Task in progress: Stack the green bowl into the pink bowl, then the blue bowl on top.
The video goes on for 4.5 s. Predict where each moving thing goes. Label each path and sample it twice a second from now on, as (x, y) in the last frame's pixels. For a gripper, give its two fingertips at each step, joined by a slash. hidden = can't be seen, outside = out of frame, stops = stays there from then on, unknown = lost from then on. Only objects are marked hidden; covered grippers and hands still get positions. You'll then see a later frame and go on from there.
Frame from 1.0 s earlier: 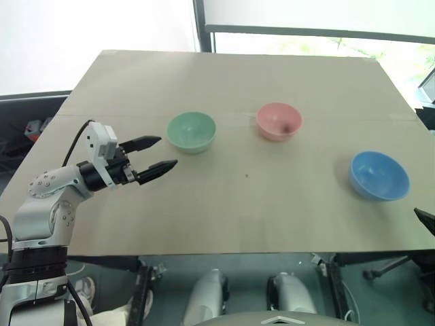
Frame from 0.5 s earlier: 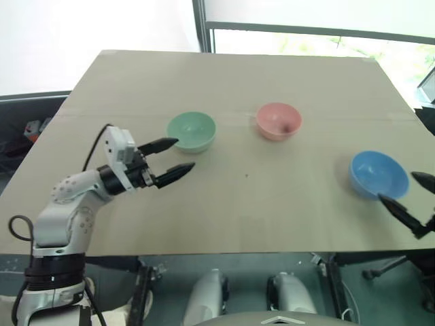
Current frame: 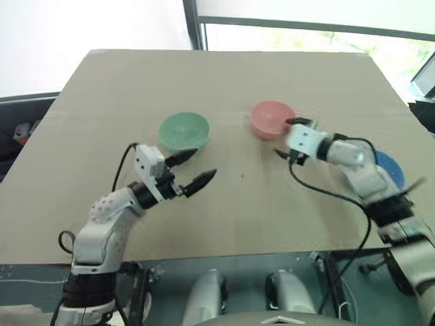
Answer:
pink bowl: (273, 120) (277, 121) (265, 154) (258, 164) stops
green bowl: (184, 132) (184, 132) (186, 131) (188, 131) (201, 126) (234, 113) (264, 162) (259, 162) (257, 162) (261, 162)
blue bowl: (376, 173) (376, 173) (376, 173) (377, 173) (380, 175) (383, 177) (379, 175) (379, 170) (355, 139) (290, 144)
left gripper: (198, 149)/(217, 169) (188, 156)/(211, 175) (184, 150)/(208, 168) (187, 140)/(208, 158) (206, 137)/(219, 153) (237, 132)/(245, 140) (266, 156)/(264, 180) (245, 133)/(248, 169) (231, 142)/(237, 175) (226, 146)/(235, 176)
right gripper: (273, 149)/(285, 121) (271, 145)/(272, 136) (259, 180)/(262, 173) (263, 187)/(270, 162) (273, 171)/(292, 143) (289, 168)/(313, 142) (326, 177)/(355, 157) (346, 183)/(362, 175) (327, 156)/(343, 152) (271, 168)/(279, 159)

